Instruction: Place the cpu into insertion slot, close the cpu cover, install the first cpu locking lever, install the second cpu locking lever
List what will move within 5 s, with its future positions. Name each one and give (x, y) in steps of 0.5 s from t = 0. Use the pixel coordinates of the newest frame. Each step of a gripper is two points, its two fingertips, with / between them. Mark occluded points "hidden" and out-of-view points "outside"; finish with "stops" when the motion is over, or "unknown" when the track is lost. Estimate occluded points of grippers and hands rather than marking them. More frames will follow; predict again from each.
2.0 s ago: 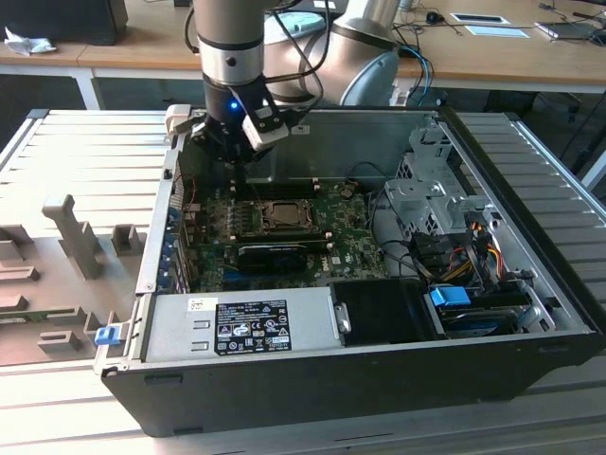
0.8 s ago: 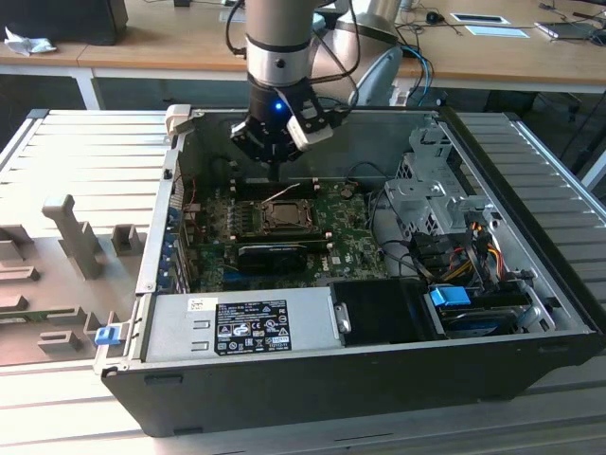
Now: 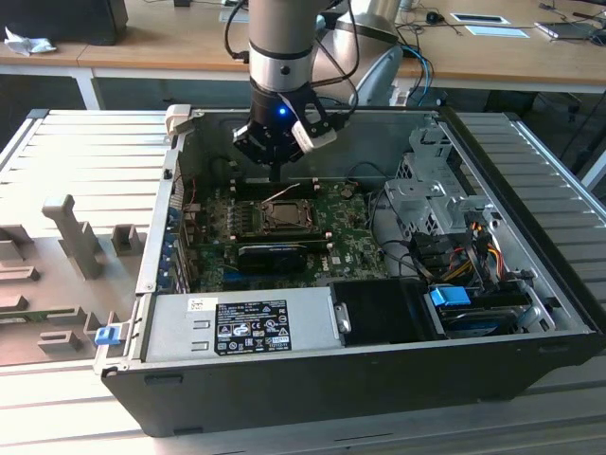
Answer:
gripper: (275, 180)/(275, 180) (280, 184)/(279, 184) (283, 184)/(283, 185) (286, 188)/(285, 188) (290, 190)/(290, 190) (292, 192)/(292, 192) stops

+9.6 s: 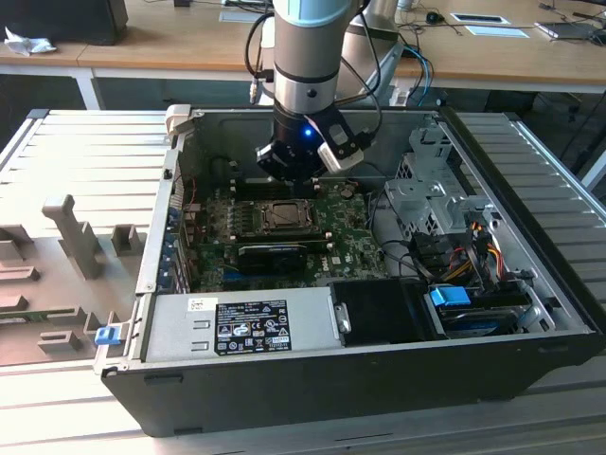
gripper: (297, 195)/(297, 195) (297, 194)/(297, 194) (298, 195)/(297, 195) (298, 197)/(298, 197) (299, 192)/(298, 192) (299, 200)/(299, 201) (299, 206)/(299, 206) stops

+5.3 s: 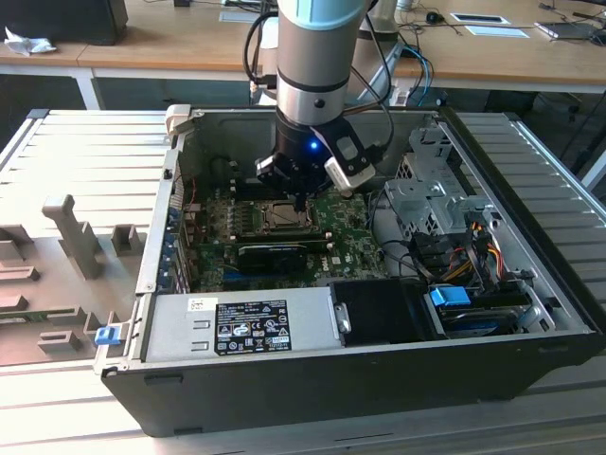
gripper: (299, 209)/(299, 209) (300, 212)/(299, 212) (300, 216)/(300, 216) (298, 215)/(298, 215) (291, 216)/(291, 216) (290, 215)/(289, 215) (280, 219)/(280, 219) (275, 224)/(275, 224) (270, 229)/(270, 229) (268, 230)/(268, 230) (263, 229)/(263, 229)

